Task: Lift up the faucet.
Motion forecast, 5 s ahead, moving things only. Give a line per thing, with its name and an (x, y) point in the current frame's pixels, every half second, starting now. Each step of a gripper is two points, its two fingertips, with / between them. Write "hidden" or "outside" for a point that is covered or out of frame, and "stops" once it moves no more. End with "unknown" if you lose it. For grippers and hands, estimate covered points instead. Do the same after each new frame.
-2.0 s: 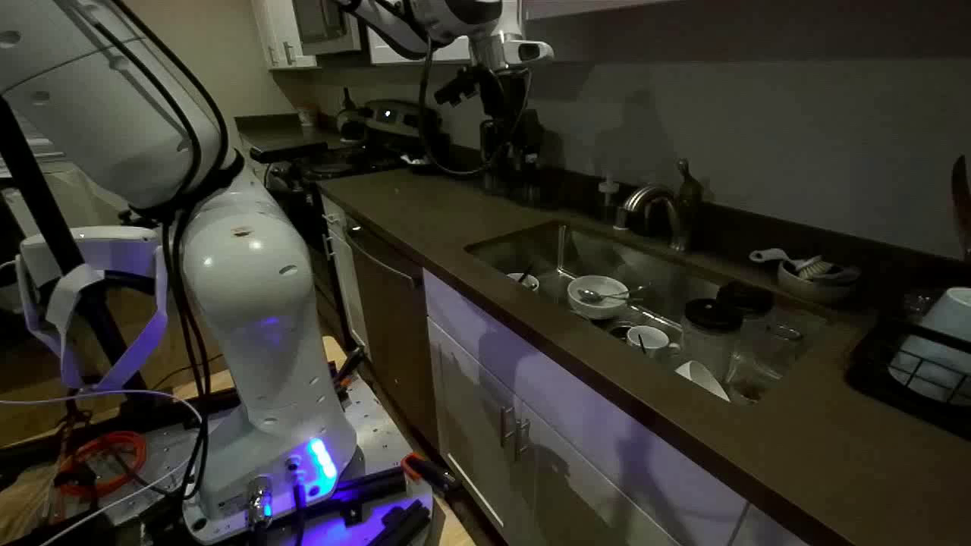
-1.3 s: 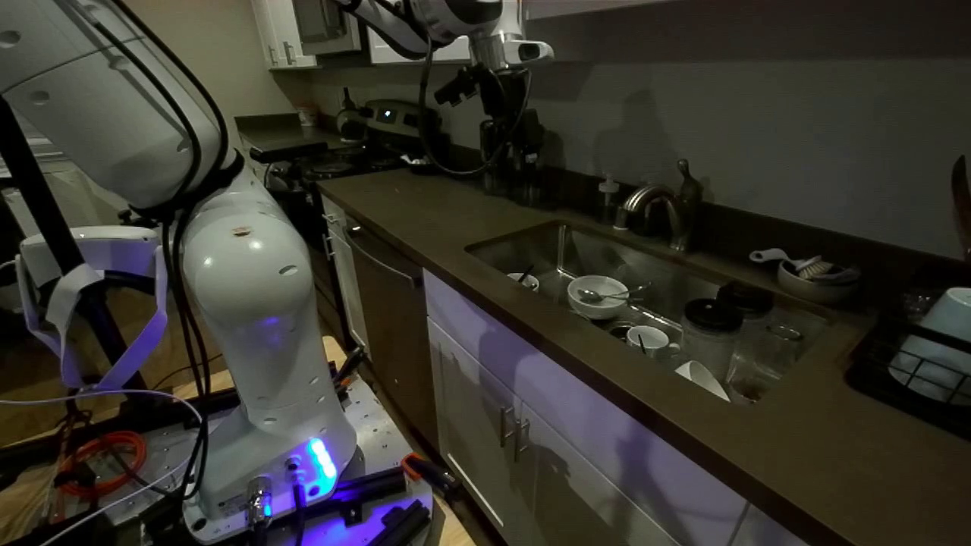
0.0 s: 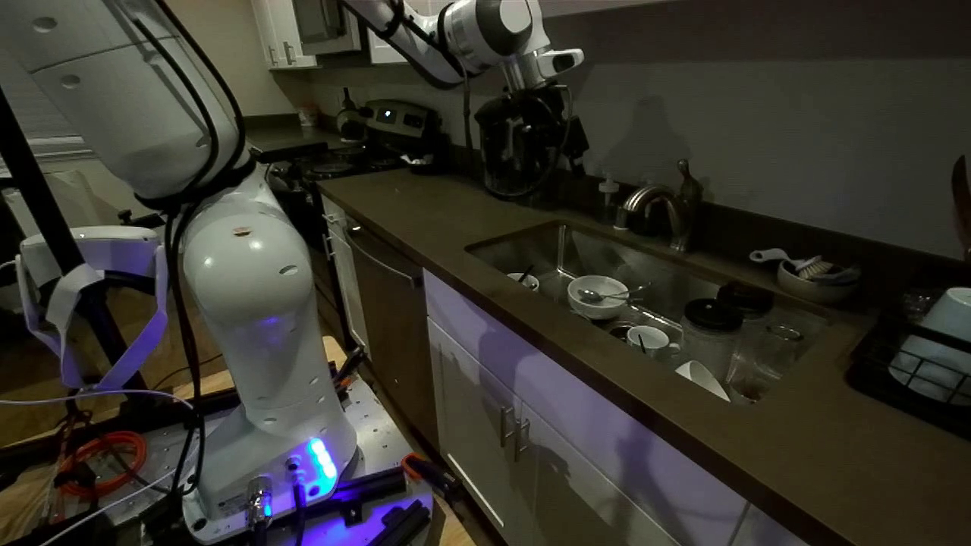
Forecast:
gripper: (579, 178)/(551, 178) (632, 162)/(599, 160) (673, 152)/(643, 150) (683, 151)/(670, 151) (680, 157)/(680, 157) (668, 167)/(668, 167) (651, 182)/(651, 182) (669, 177)/(668, 177) (680, 176)/(679, 176) (682, 180)/(681, 180) (700, 175)/(699, 175)

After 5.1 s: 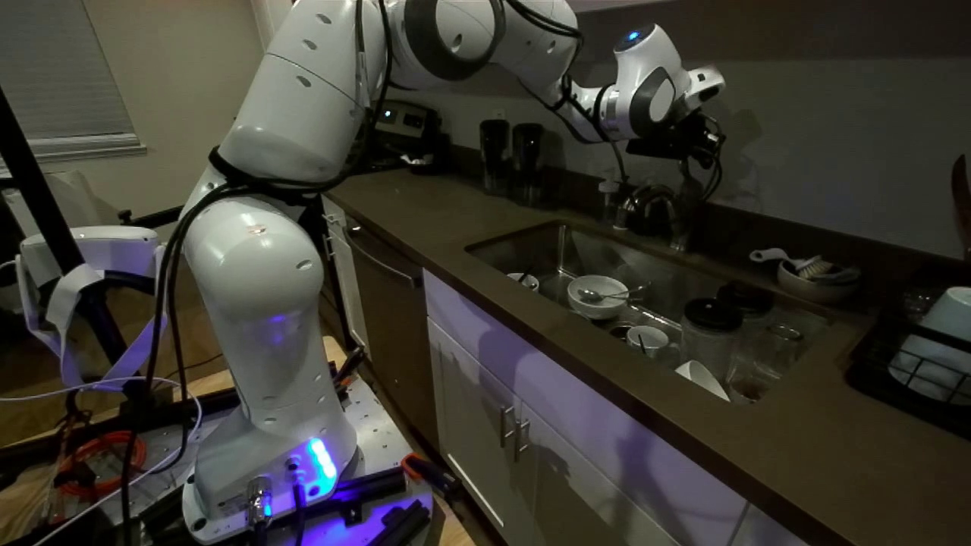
gripper: (709, 166)/(709, 166) (715, 162)/(715, 162) (703, 168)/(703, 168) (699, 169)/(698, 169) (697, 174)/(696, 174) (691, 178)/(691, 178) (690, 175)/(690, 175) (691, 175)/(690, 175) (690, 177)/(690, 177) (686, 181)/(686, 181) (672, 183)/(671, 183)

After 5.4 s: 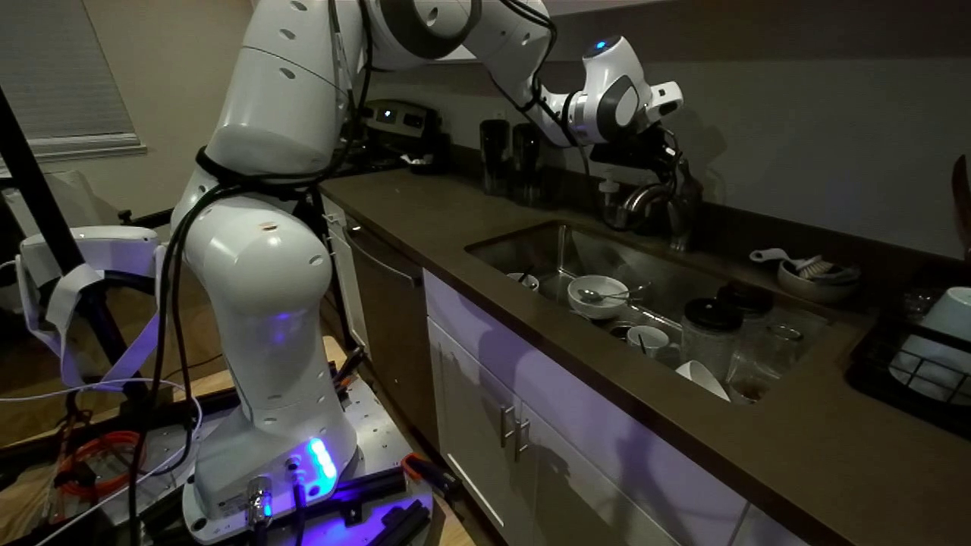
gripper: (667, 181)/(666, 181) (681, 172)/(681, 171) (679, 171)/(679, 171) (674, 171)/(674, 171) (677, 173)/(677, 173) (681, 172)/(680, 172) (678, 173)/(678, 173) (675, 172)/(675, 172) (684, 171)/(683, 171) (707, 152)/(707, 152) (709, 151)/(709, 151)

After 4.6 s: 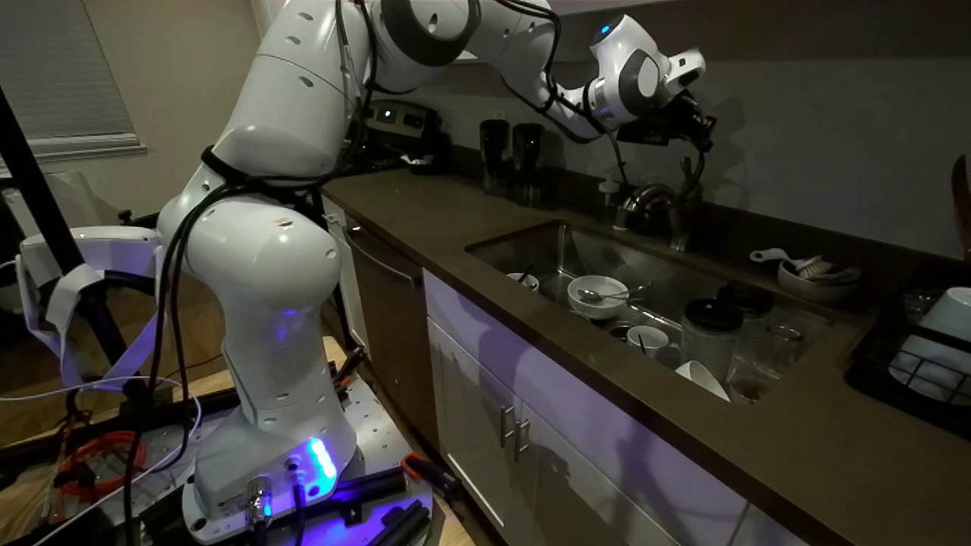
gripper: (710, 149)/(709, 149) (708, 153)/(708, 153) (701, 162)/(701, 162) (695, 166)/(695, 166) (696, 165)/(695, 165) (698, 168)/(697, 168) (688, 169)/(688, 169) stops

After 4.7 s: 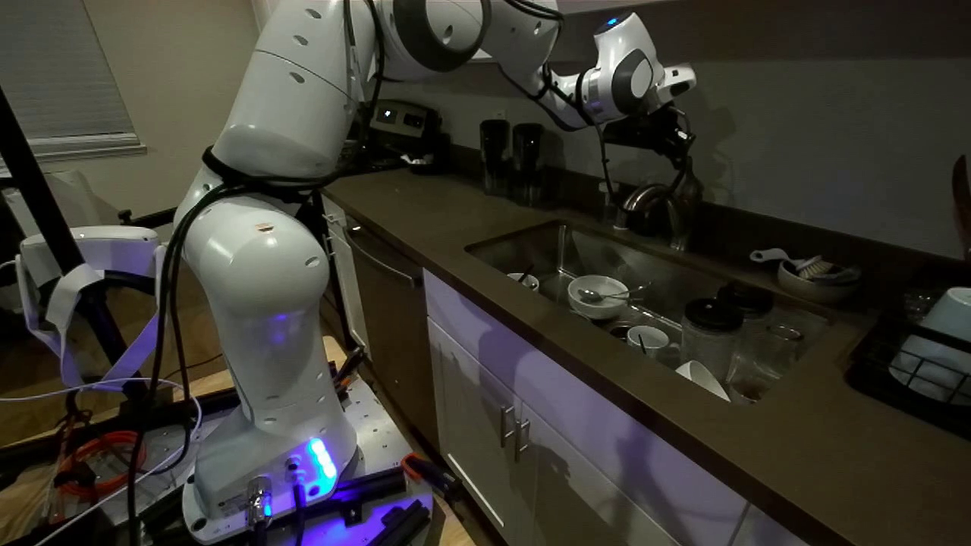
gripper: (681, 168)/(681, 168) (681, 168)/(681, 168) (682, 167)/(682, 167) (688, 156)/(688, 156) (702, 132)/(701, 132) (703, 137)/(703, 137) (692, 140)/(692, 140) (686, 149)/(686, 149) (681, 155)/(681, 155) (678, 161)/(677, 161) (680, 163)/(680, 163)

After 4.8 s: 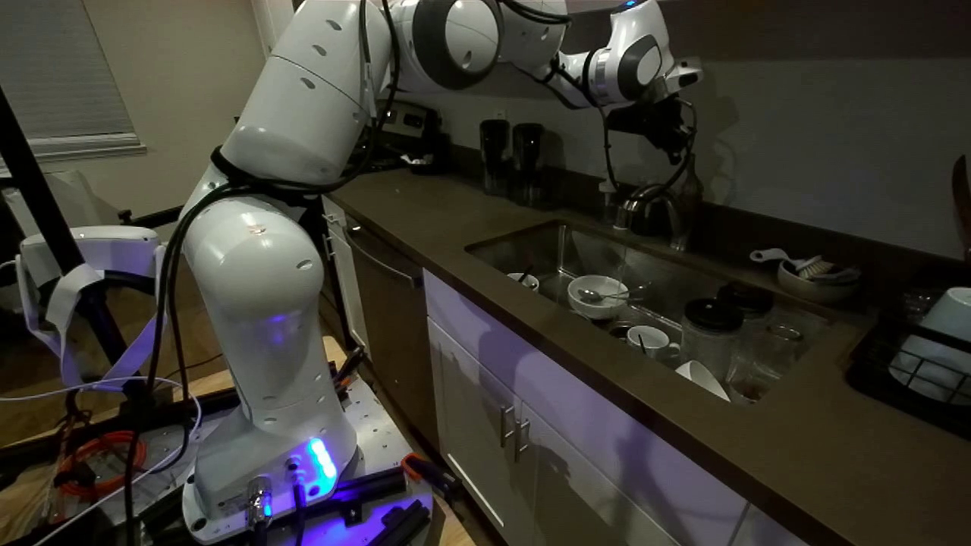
gripper: (678, 163)/(677, 163) (683, 163)/(682, 163) (684, 166)/(684, 166) (686, 169)/(686, 169) (687, 169)/(687, 169) (692, 161)/(692, 161) (693, 156)/(693, 156) (689, 158)/(689, 158) (683, 151)/(683, 151) (672, 138)/(672, 138) (651, 131)/(651, 131)

